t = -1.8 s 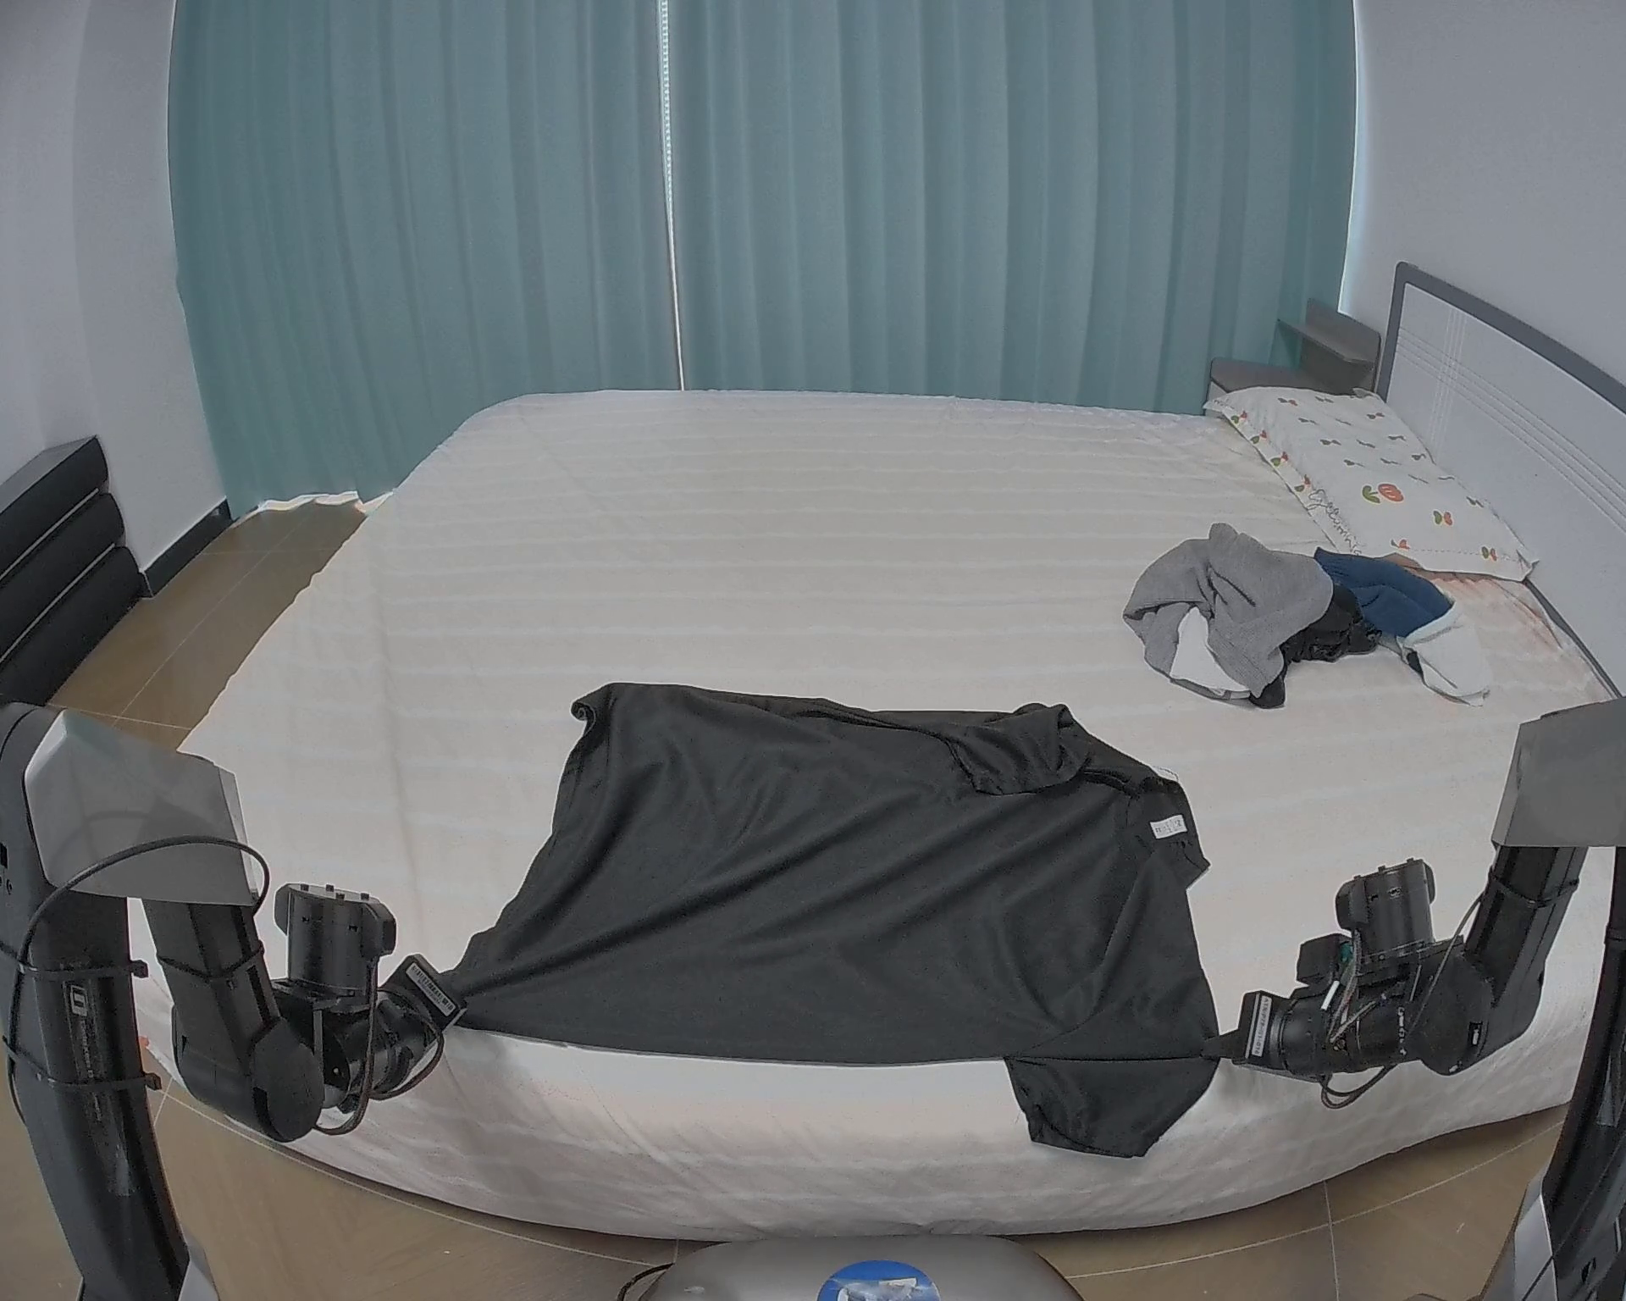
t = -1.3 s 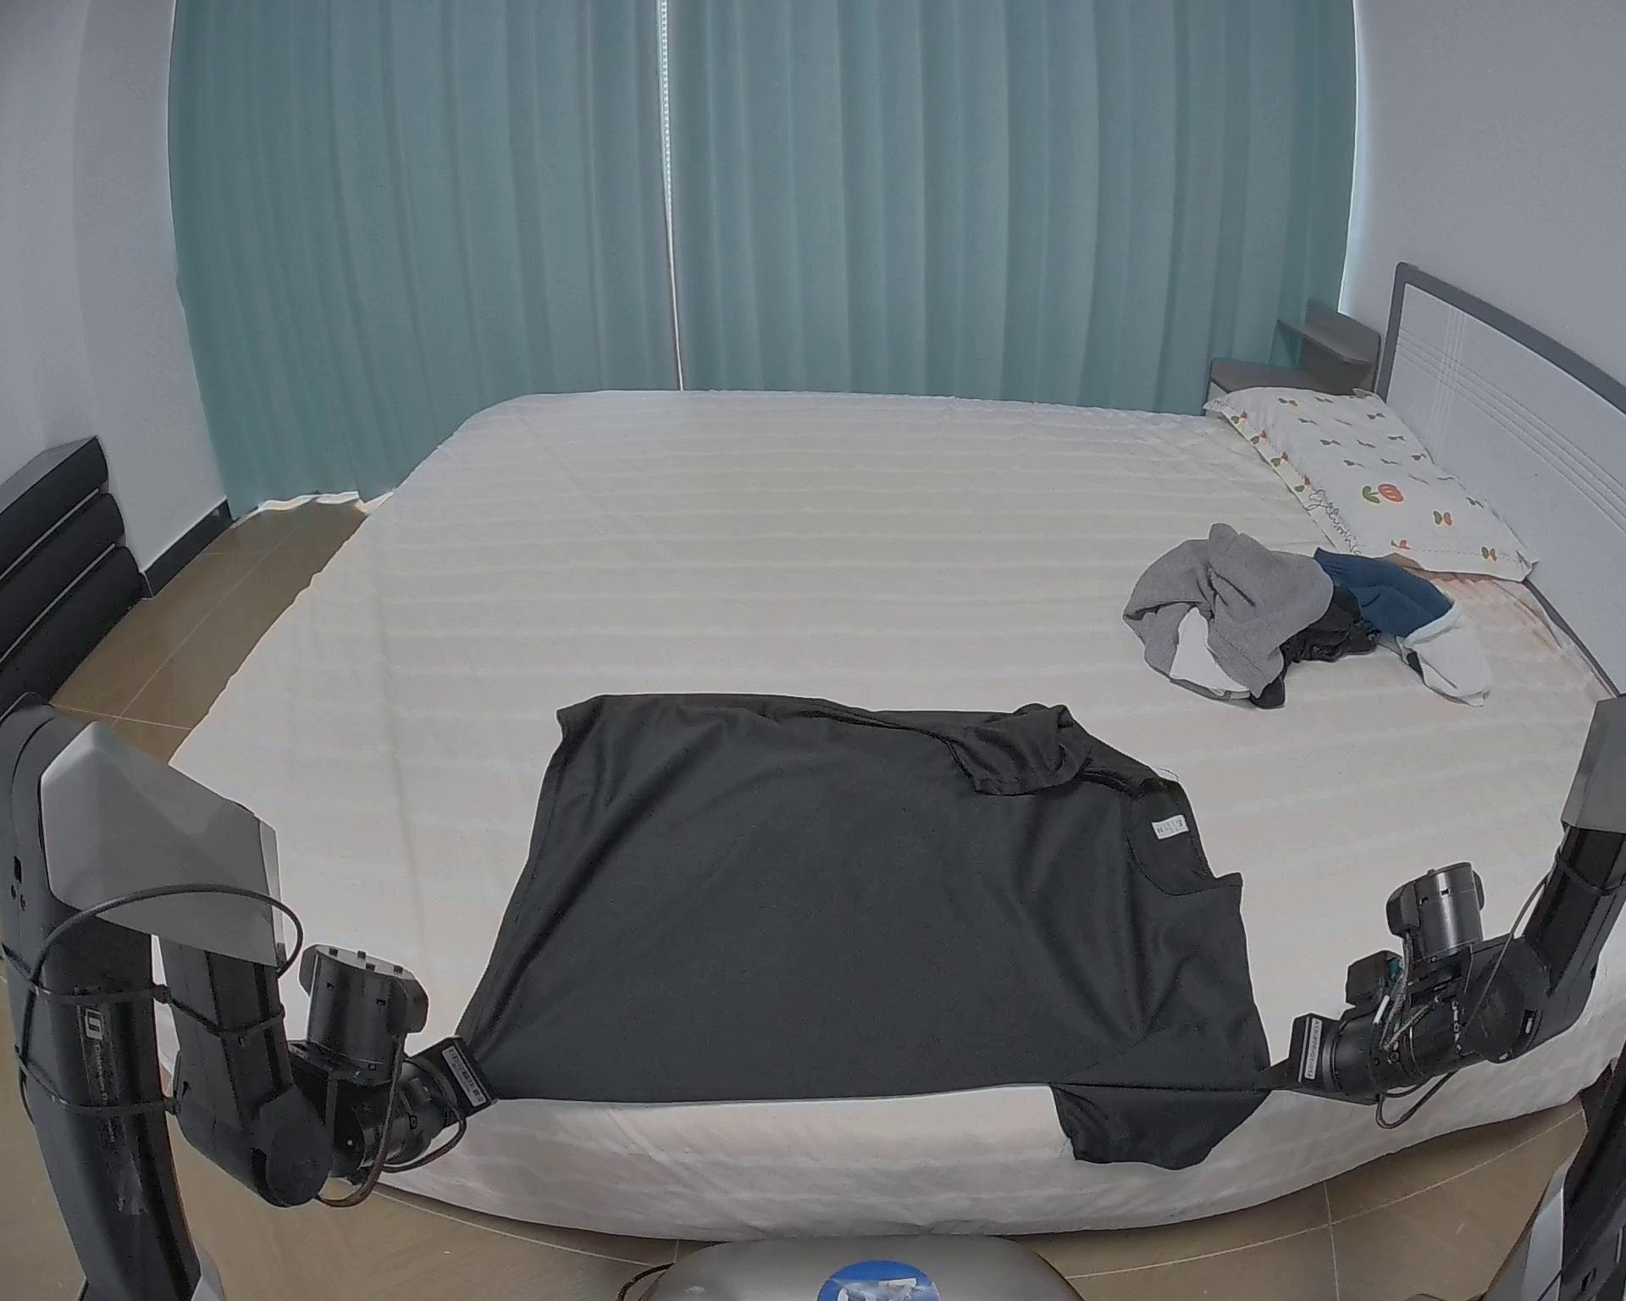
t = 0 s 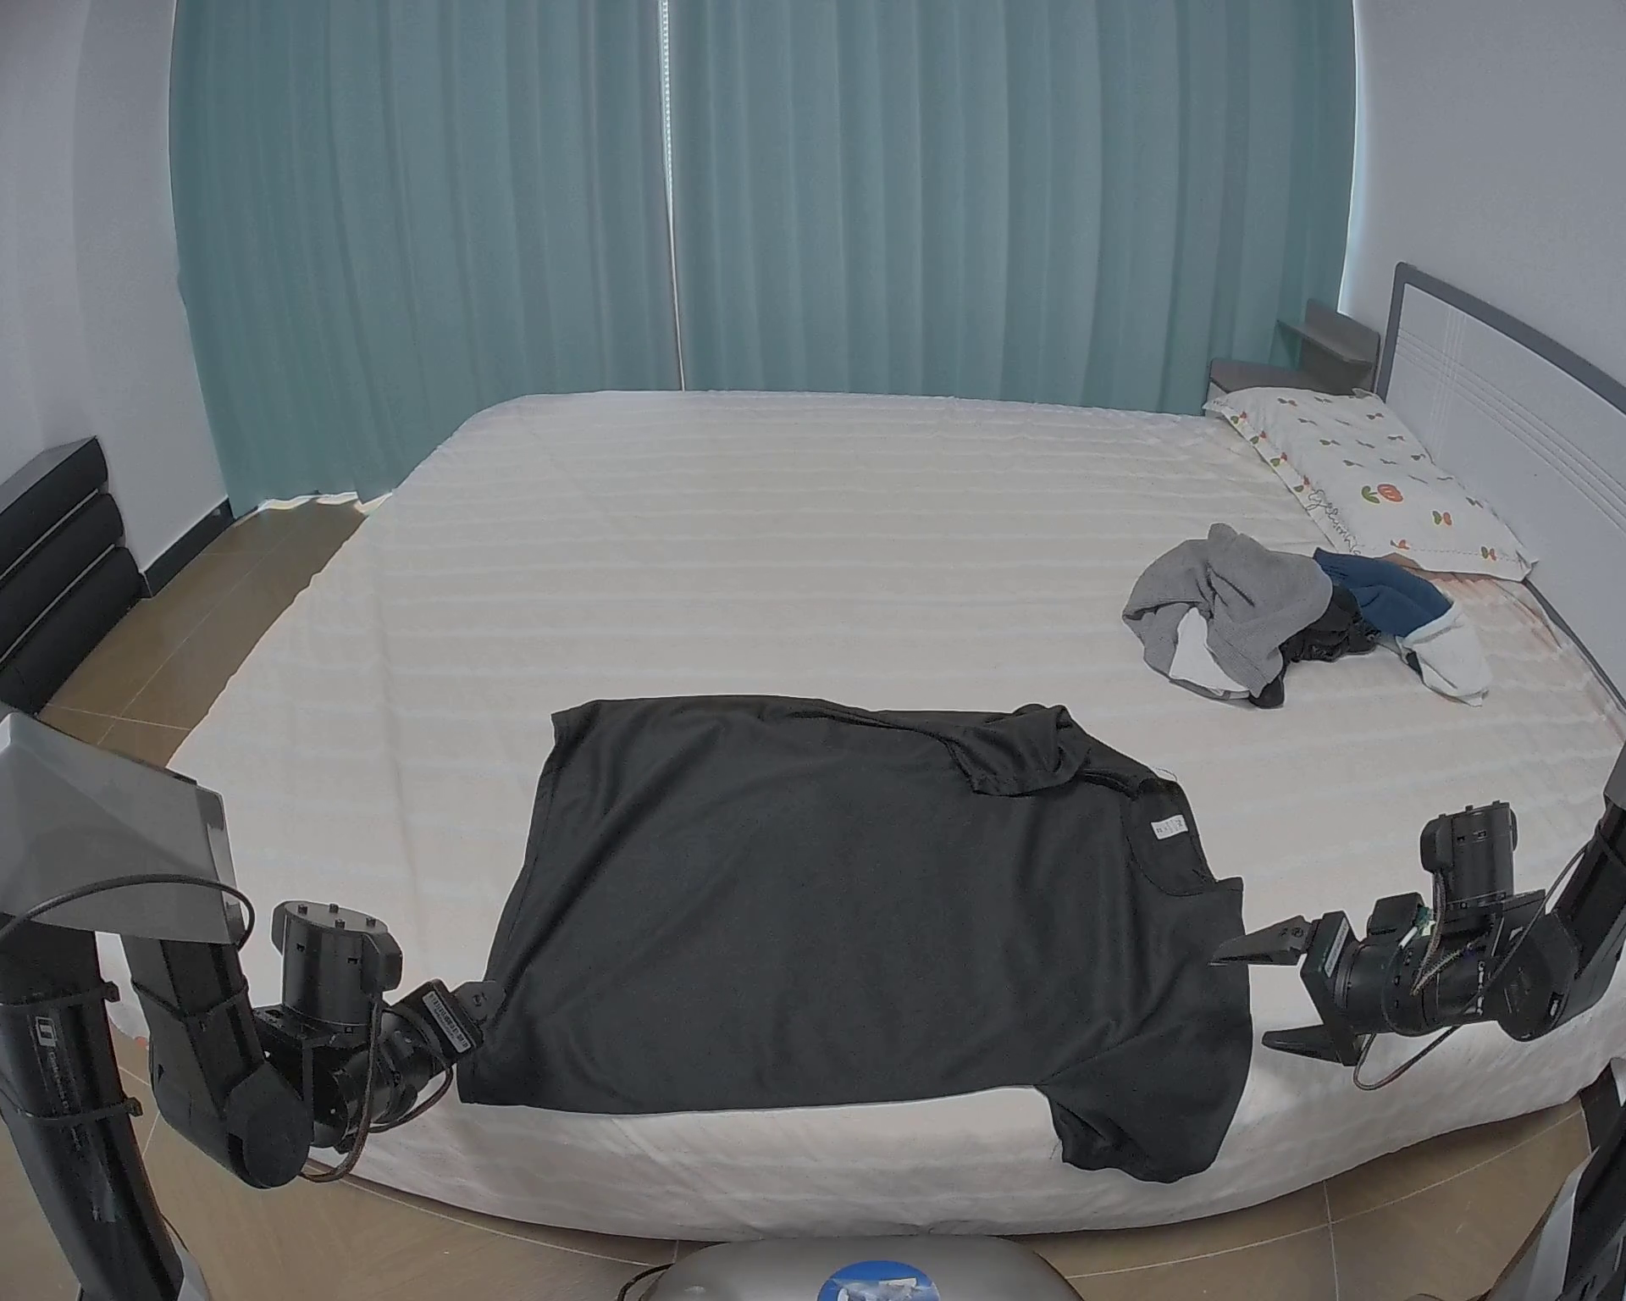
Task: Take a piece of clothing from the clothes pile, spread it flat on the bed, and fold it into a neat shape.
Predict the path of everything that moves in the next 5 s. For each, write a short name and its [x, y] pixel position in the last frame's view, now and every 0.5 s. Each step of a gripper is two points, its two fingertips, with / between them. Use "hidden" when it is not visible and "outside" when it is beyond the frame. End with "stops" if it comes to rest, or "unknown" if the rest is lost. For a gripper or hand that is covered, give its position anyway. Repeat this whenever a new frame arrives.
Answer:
black t-shirt: [866, 922] [889, 922] [910, 945] [912, 968] [915, 991] [917, 1014] [919, 1010] [920, 1009] stops
robot's left gripper: [405, 1051]/[493, 994] [405, 1037]/[486, 973] [428, 1034]/[505, 964] [464, 1020]/[529, 937] [480, 1022]/[543, 940] stops
robot's right gripper: [1222, 946]/[1269, 1026] [1235, 915]/[1277, 1000] [1221, 893]/[1270, 976] [1137, 833]/[1198, 910] [1034, 818]/[1110, 883] [1020, 782]/[1101, 838] [1035, 639]/[1099, 705] [1066, 671]/[1136, 726] [1077, 714]/[1156, 756] [1110, 759]/[1134, 765] [1140, 694]/[1145, 696]

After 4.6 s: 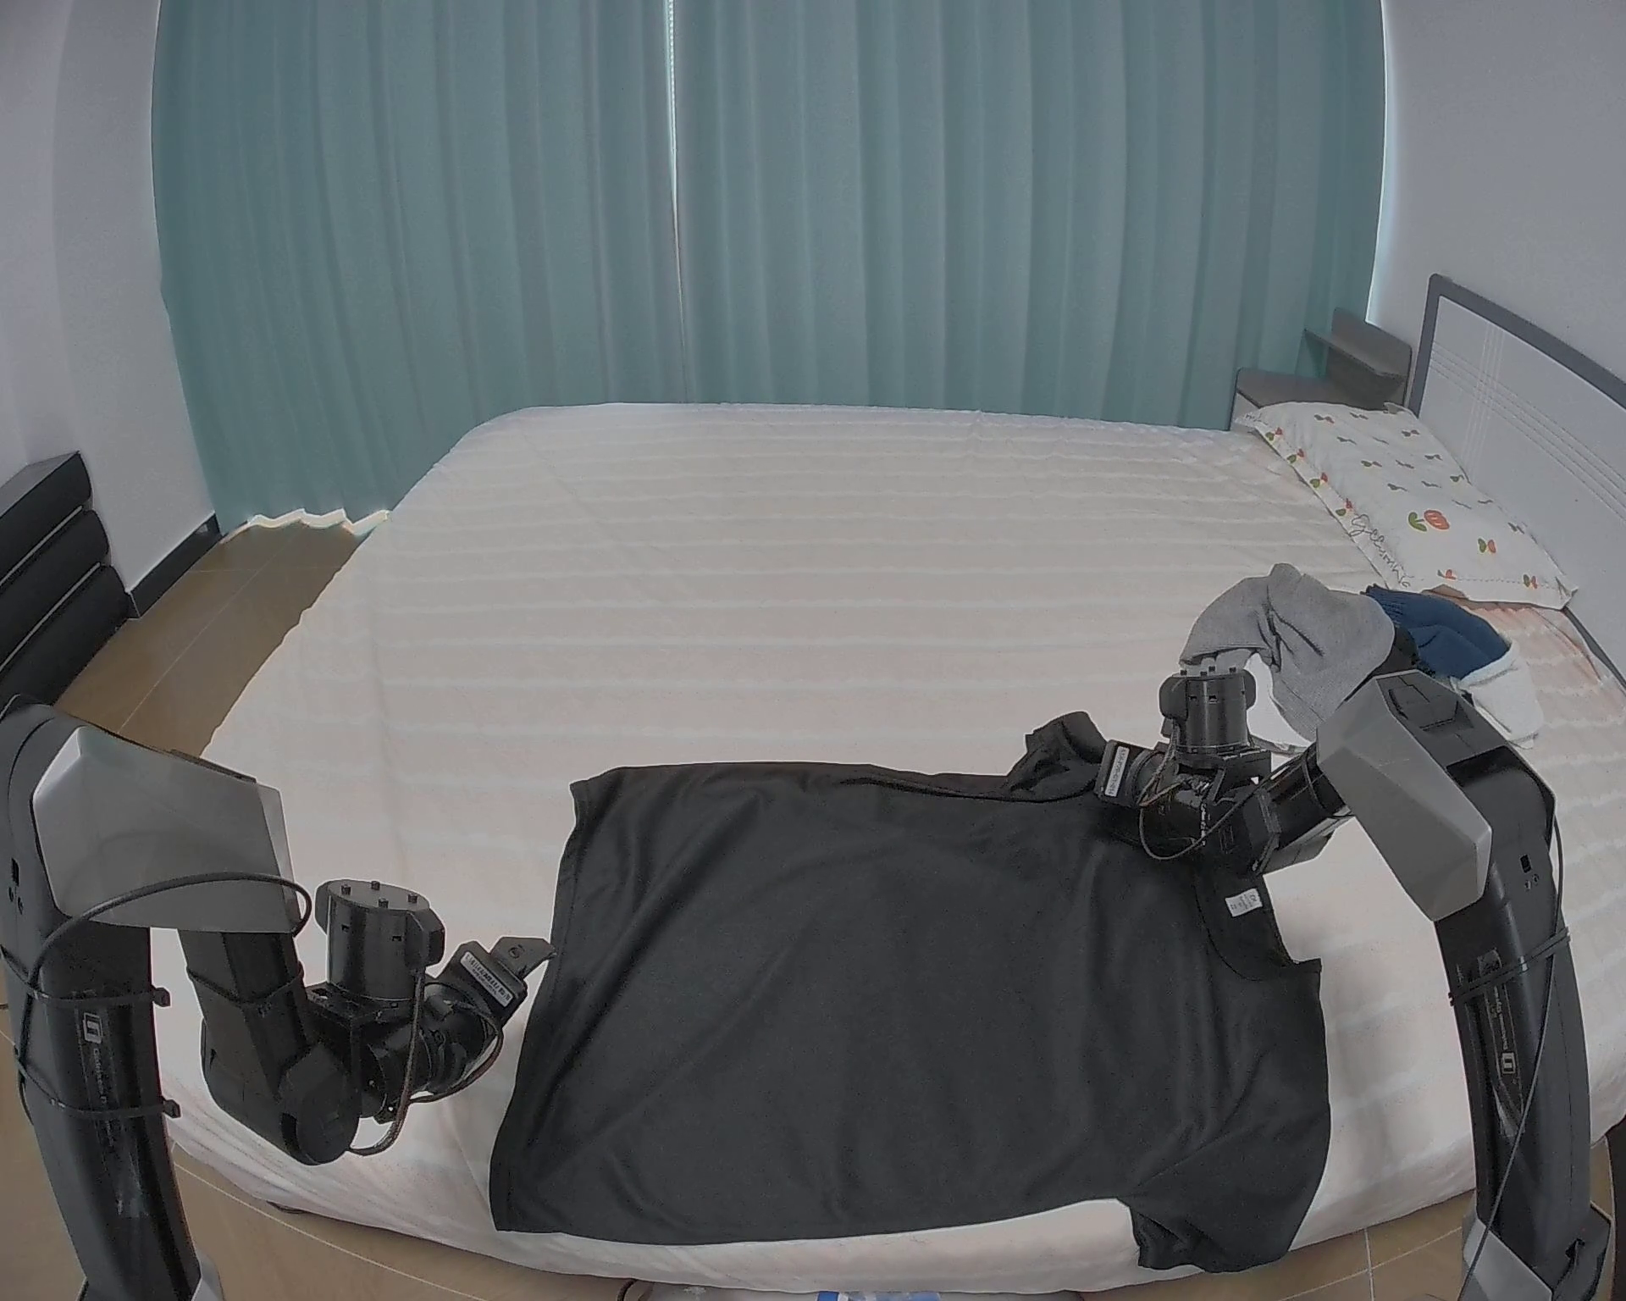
robot's left gripper: [483, 1033]/[546, 952] [483, 1033]/[546, 952] [483, 1033]/[546, 952] [483, 1033]/[546, 952] [483, 1033]/[546, 952] [483, 1033]/[546, 952] [483, 1033]/[546, 952] [483, 1033]/[546, 952] [483, 1033]/[547, 952] [484, 1032]/[547, 951] [468, 971]/[524, 883]
robot's right gripper: [1125, 756]/[1131, 758] [1143, 689]/[1148, 691] [1112, 690]/[1188, 713] [1119, 762]/[1202, 776] [1141, 789]/[1225, 794] [1209, 756]/[1286, 776] [1203, 722]/[1276, 754] [1150, 713]/[1224, 741] [1172, 716]/[1198, 726] [1184, 704]/[1200, 713] [1173, 682]/[1234, 735]

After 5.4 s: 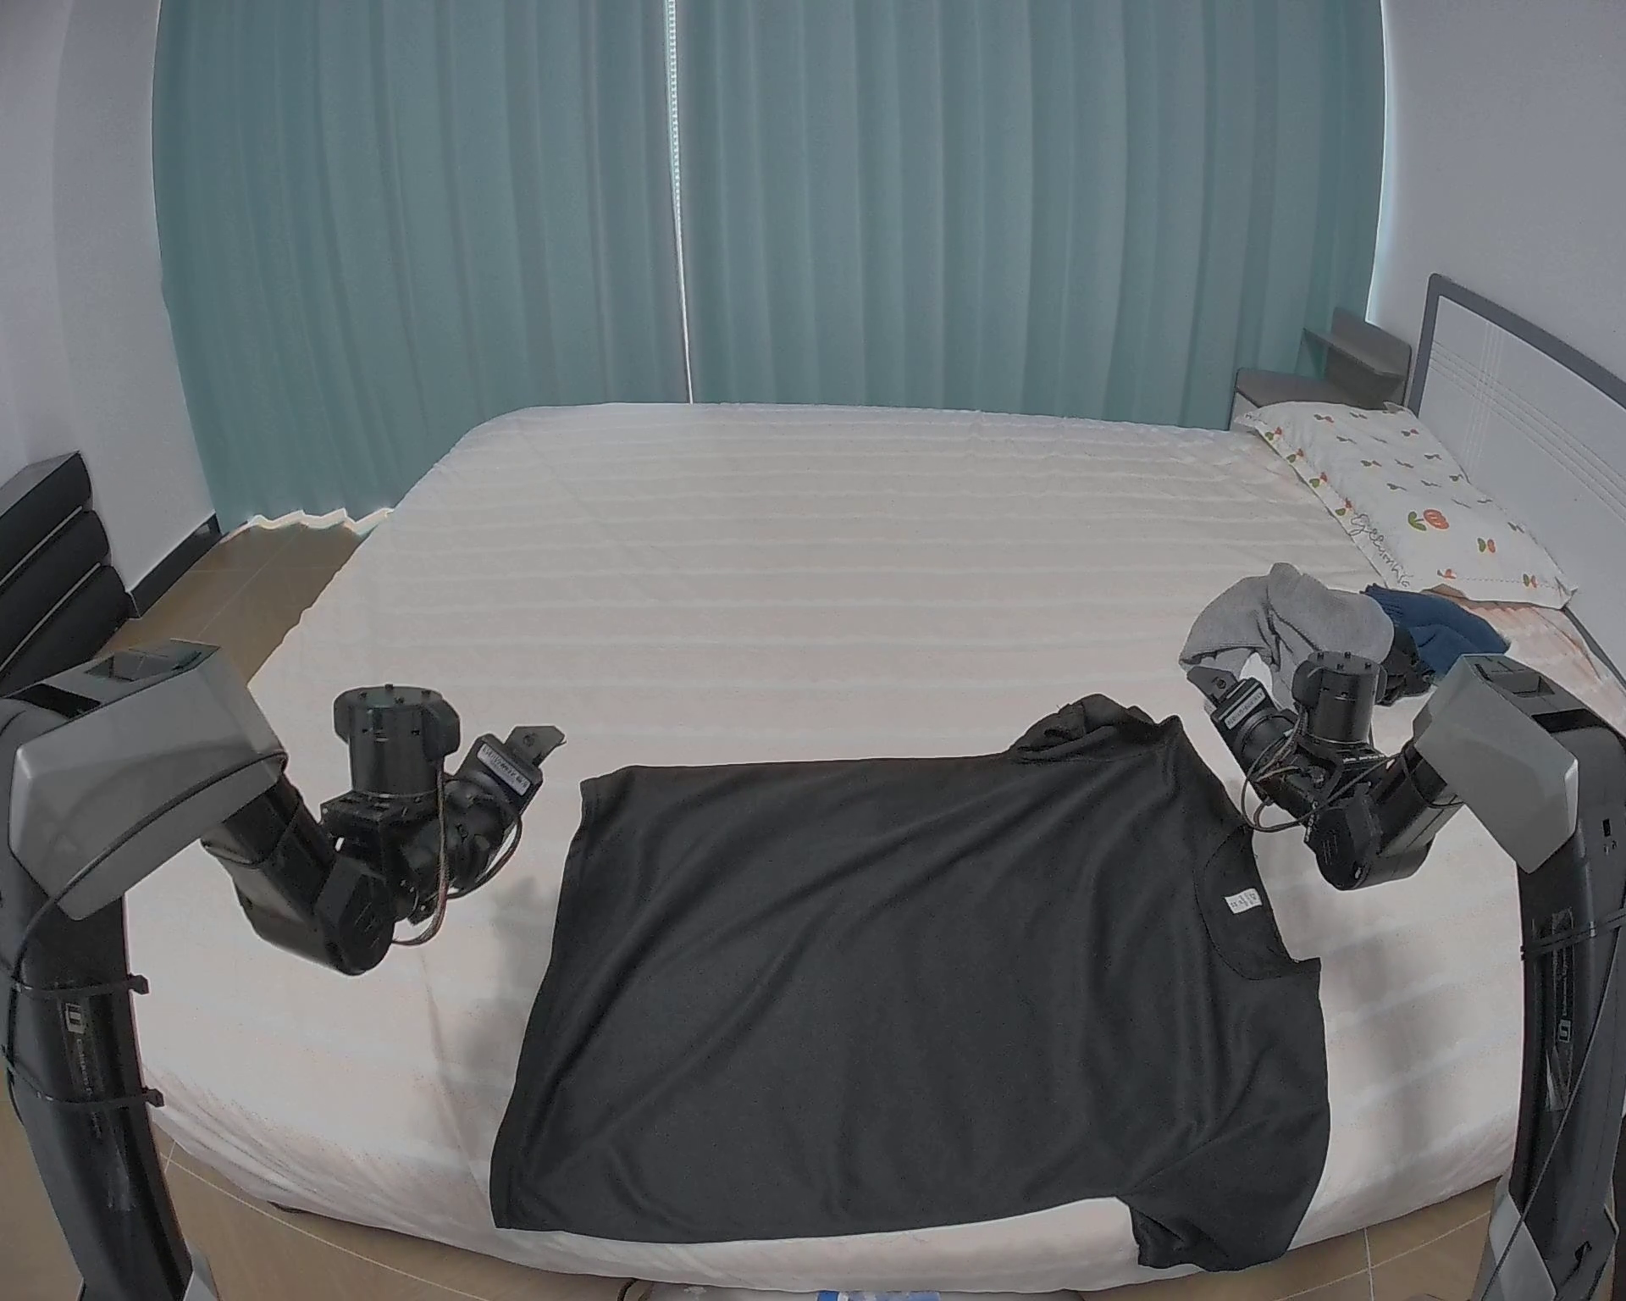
robot's left gripper: [500, 829]/[558, 741] [544, 818]/[608, 746] [565, 801]/[627, 731] [589, 782]/[614, 755] [567, 739]/[571, 735] [544, 730]/[547, 726] [536, 726]/[539, 722] [518, 756]/[561, 701] [512, 823]/[564, 745] [517, 813]/[568, 732] [525, 815]/[578, 734]
robot's right gripper: [1200, 666]/[1243, 737] [1212, 703]/[1239, 781] [1211, 710]/[1234, 789] [1214, 707]/[1235, 787] [1217, 702]/[1237, 782] [1217, 703]/[1238, 784] [1219, 702]/[1239, 782] [1218, 702]/[1239, 782] [1177, 702]/[1210, 780] [1089, 632]/[1139, 707] [1077, 685]/[1128, 749]

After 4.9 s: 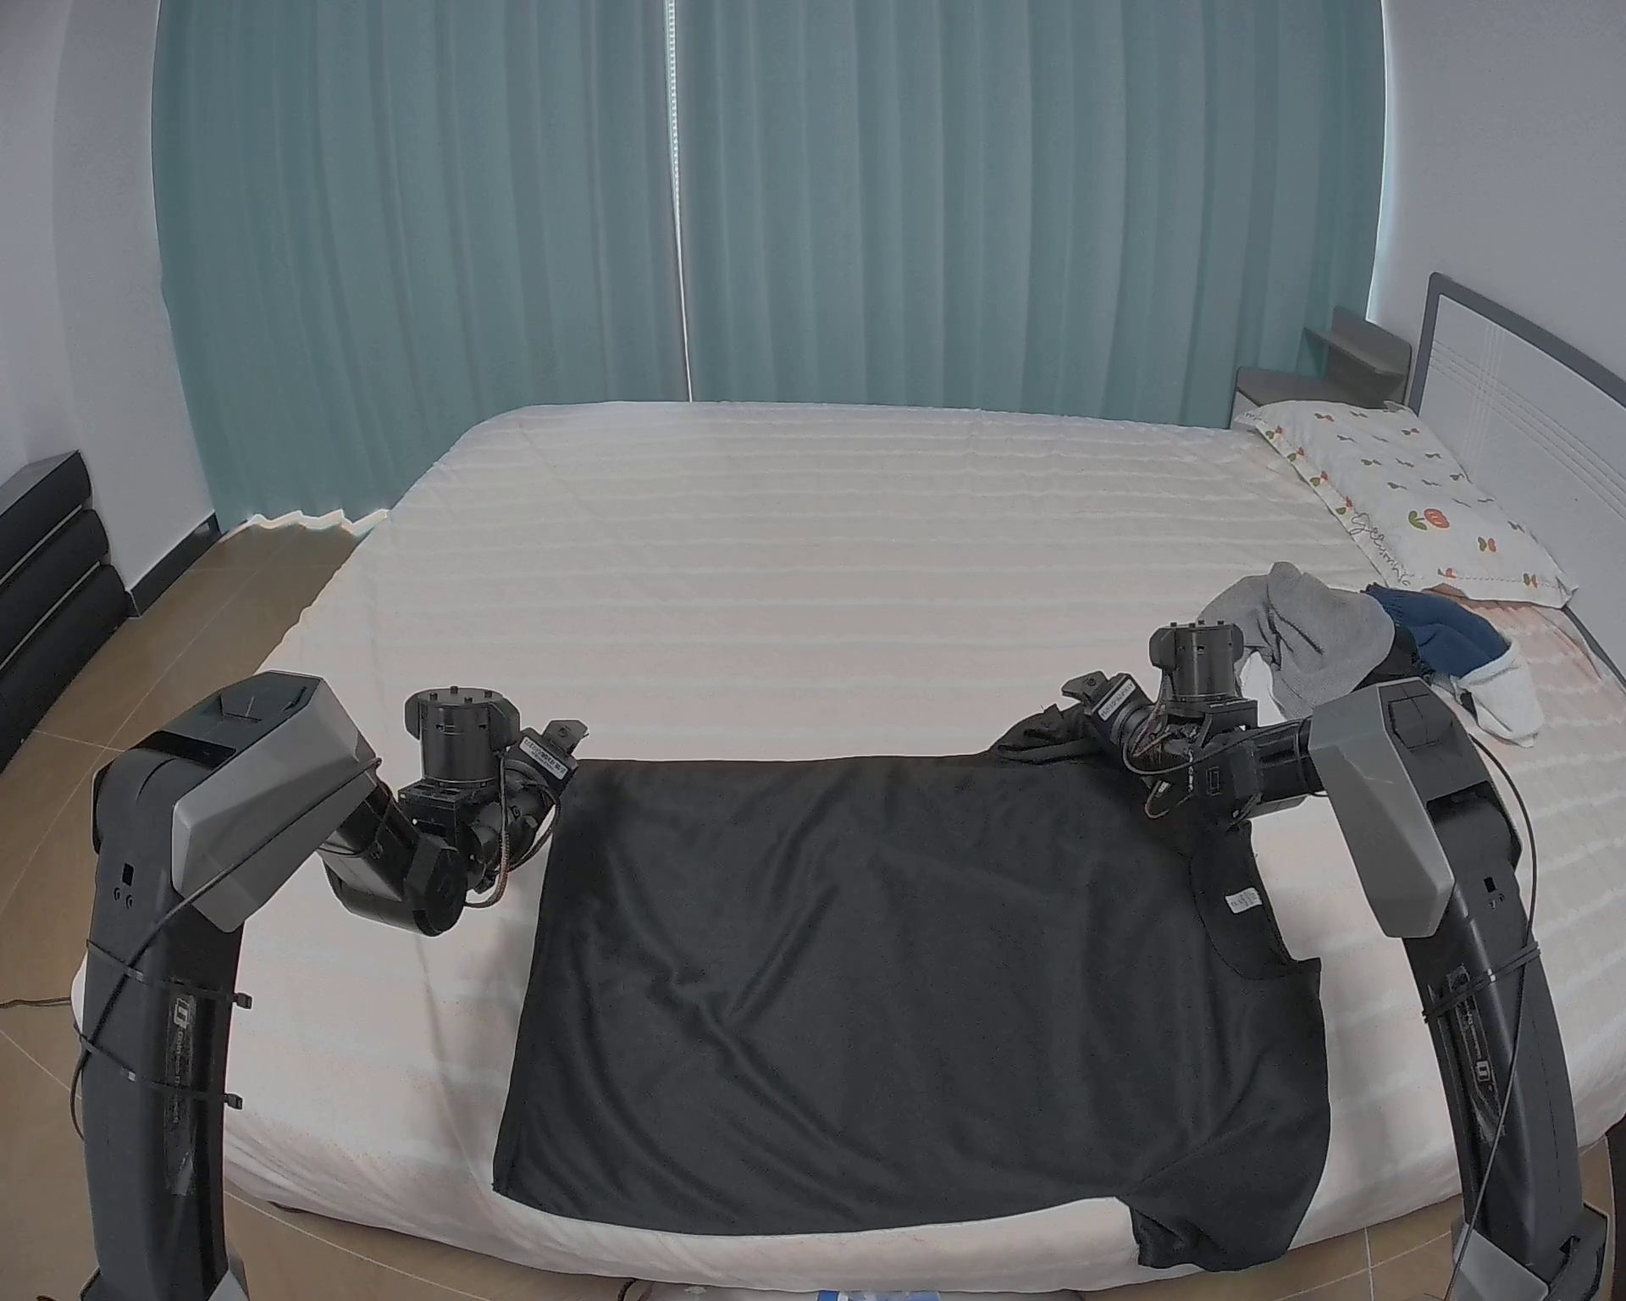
black t-shirt: [915, 988] [915, 988] [920, 978] [917, 984] [917, 986] [917, 986] [917, 961] [915, 917] [897, 901] [877, 901] [866, 895]
robot's left gripper: [525, 814]/[577, 733] [527, 816]/[579, 735] [527, 815]/[579, 734] [527, 816]/[579, 735] [527, 816]/[580, 735] [521, 809]/[577, 727] [498, 941]/[560, 856] [500, 1017]/[563, 931] [527, 1034]/[590, 946] [506, 1048]/[584, 975] [477, 1038]/[562, 976]
robot's right gripper: [1077, 680]/[1129, 749] [1104, 714]/[1107, 717] [1122, 639]/[1125, 643] [1108, 653]/[1154, 696] [1157, 646]/[1212, 704] [1198, 724]/[1253, 785] [1232, 810]/[1284, 881] [1246, 856]/[1278, 938] [1234, 886]/[1267, 965] [1229, 894]/[1263, 973] [1220, 900]/[1256, 978]

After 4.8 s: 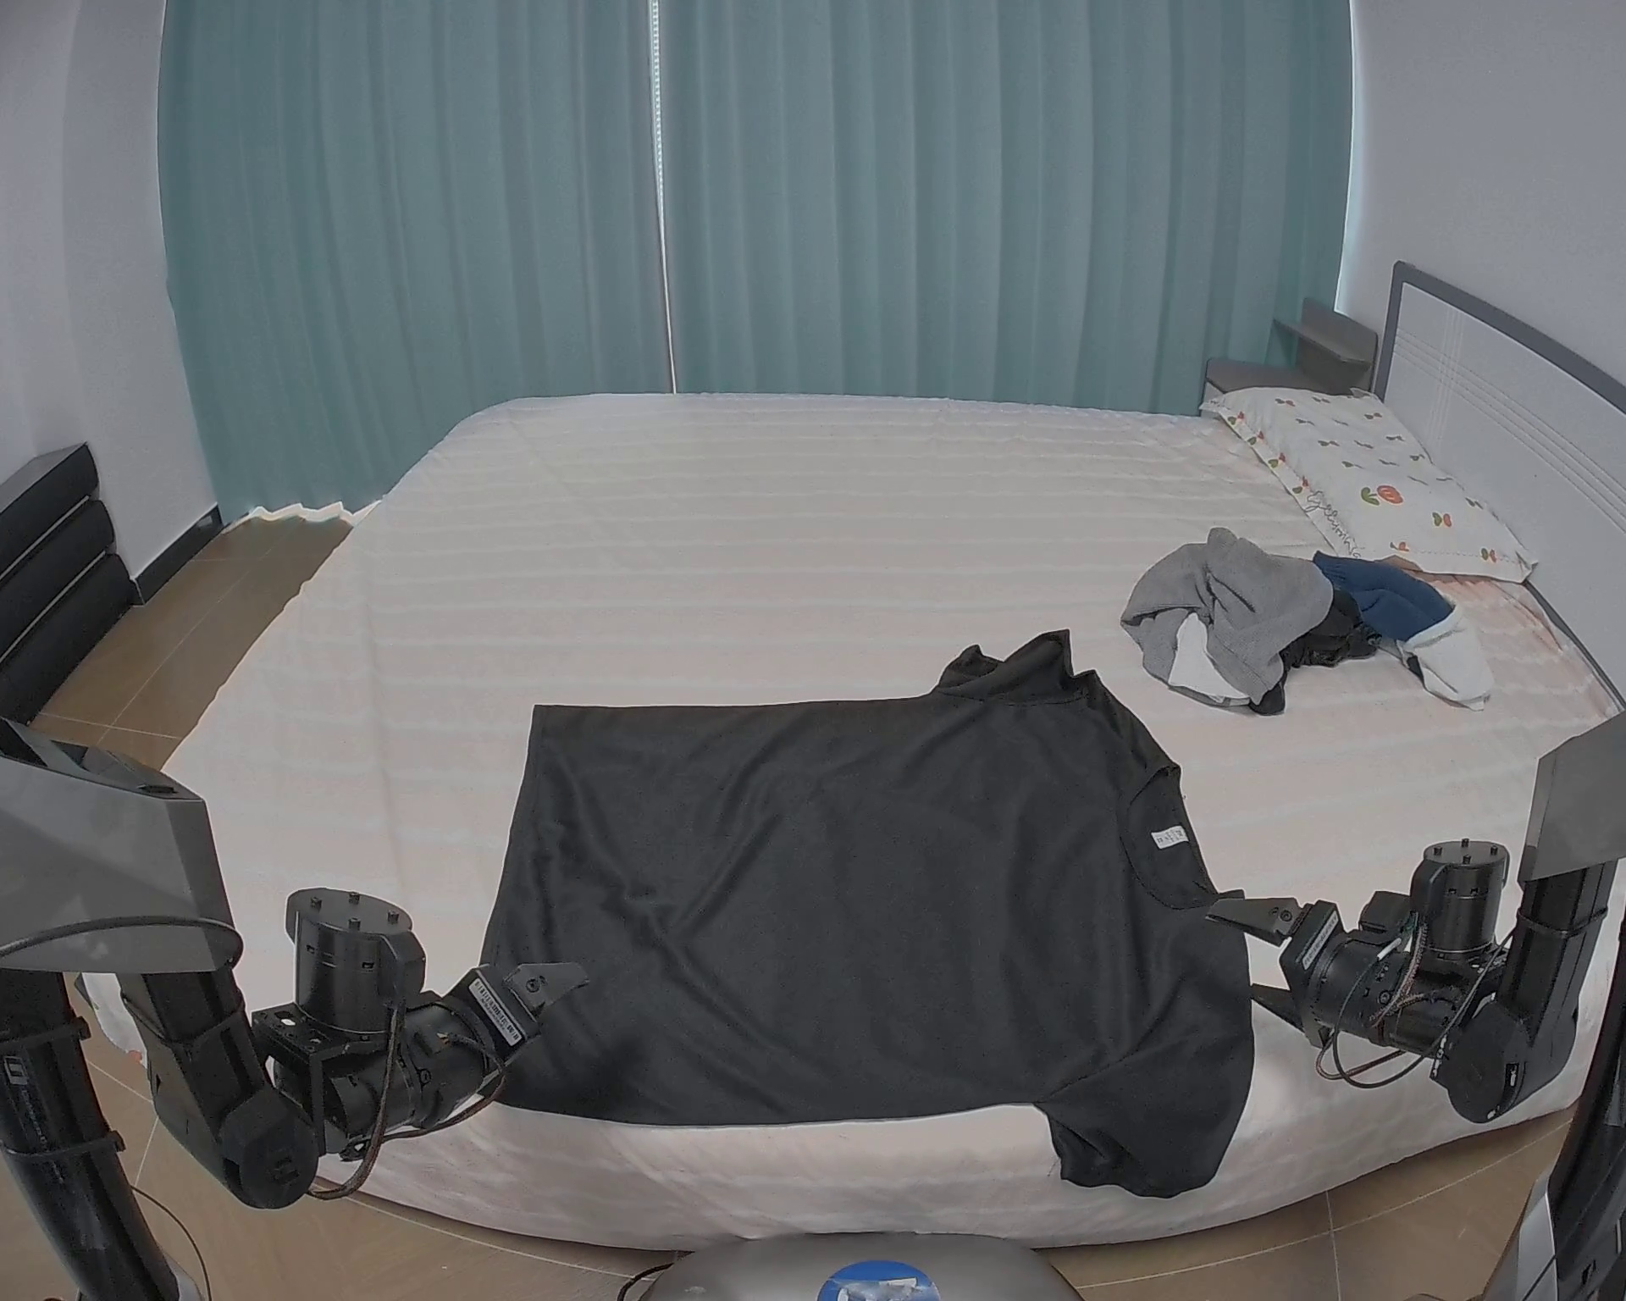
robot's left gripper: [498, 1048]/[578, 978] [463, 1041]/[547, 981] [455, 1051]/[535, 995] [479, 1041]/[483, 1037] [461, 1051]/[465, 1048] [453, 1058]/[458, 1054] [456, 1057]/[462, 1053] [443, 1065]/[516, 1007] [444, 1037]/[523, 1014] [465, 1040]/[544, 1021] [465, 1044]/[544, 1026]

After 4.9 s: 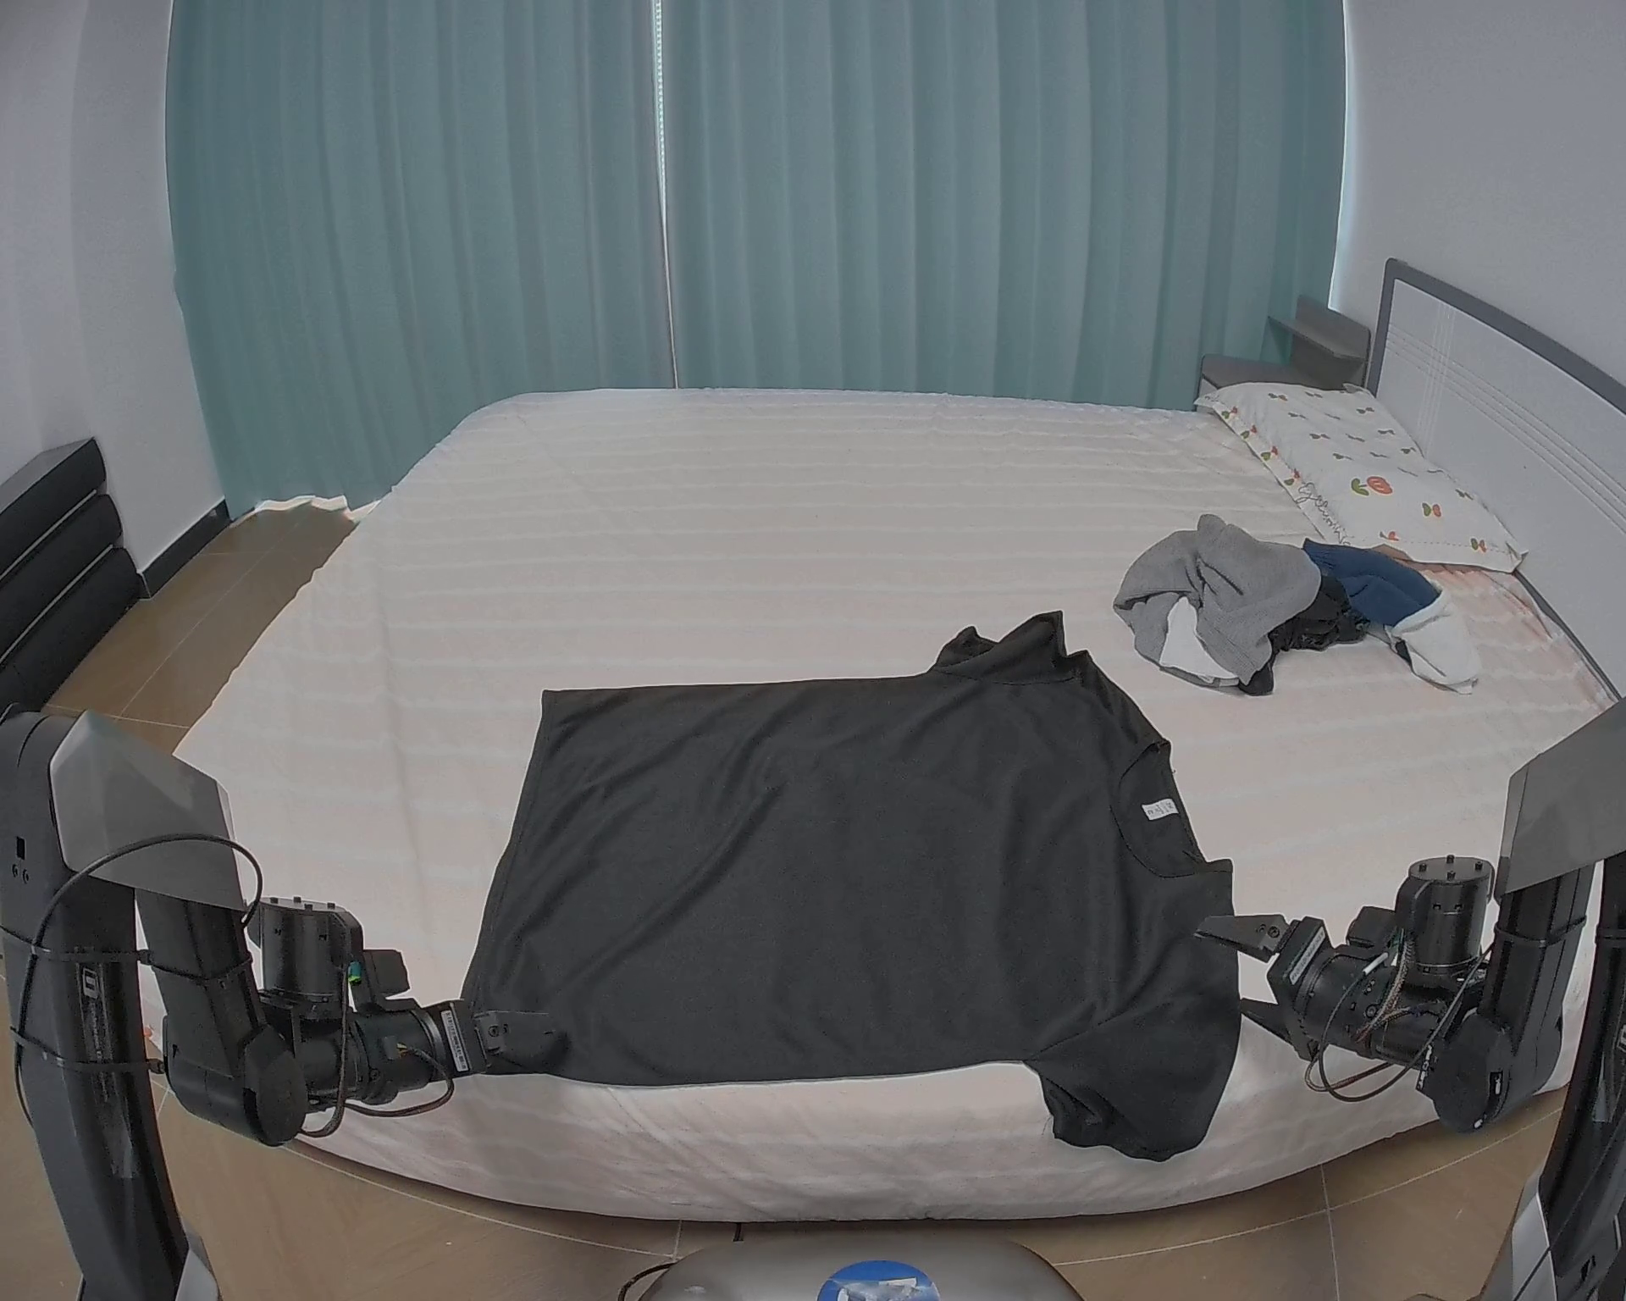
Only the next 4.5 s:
robot's left gripper: [466, 1041]/[547, 1022] [480, 1051]/[485, 1049] stops
robot's right gripper: [1208, 917]/[1245, 993] [1209, 918]/[1246, 994] [1227, 918]/[1267, 989] [1207, 934]/[1252, 999] [1214, 937]/[1227, 954] [1209, 903]/[1212, 906] [1190, 861]/[1207, 882] [1198, 899]/[1243, 951] [1170, 963]/[1223, 1002] [1157, 968]/[1208, 1002]

